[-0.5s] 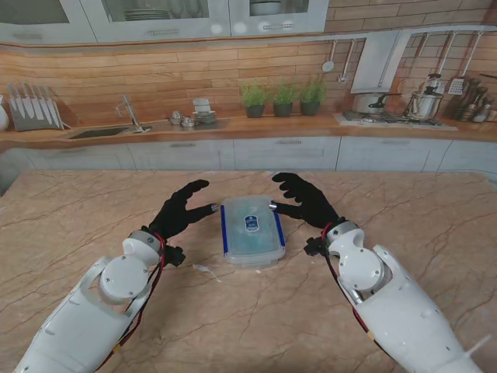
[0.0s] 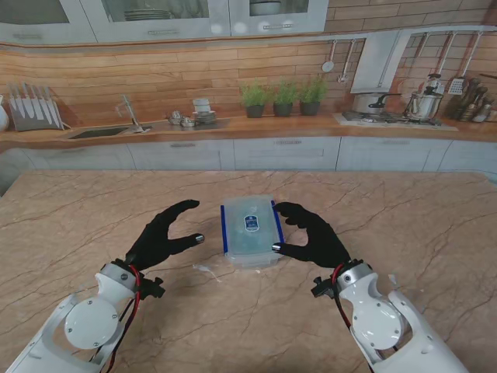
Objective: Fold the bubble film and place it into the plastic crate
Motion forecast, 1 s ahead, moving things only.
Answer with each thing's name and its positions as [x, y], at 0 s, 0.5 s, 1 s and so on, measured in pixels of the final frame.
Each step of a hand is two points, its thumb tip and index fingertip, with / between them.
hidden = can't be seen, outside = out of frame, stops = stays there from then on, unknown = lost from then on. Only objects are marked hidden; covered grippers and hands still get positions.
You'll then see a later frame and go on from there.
left black robot hand: [203, 238]/[199, 203] [198, 254]/[197, 216] [196, 255]/[196, 217]
right black robot hand: [273, 247]/[273, 207] [274, 260]/[272, 214] [278, 267]/[274, 217]

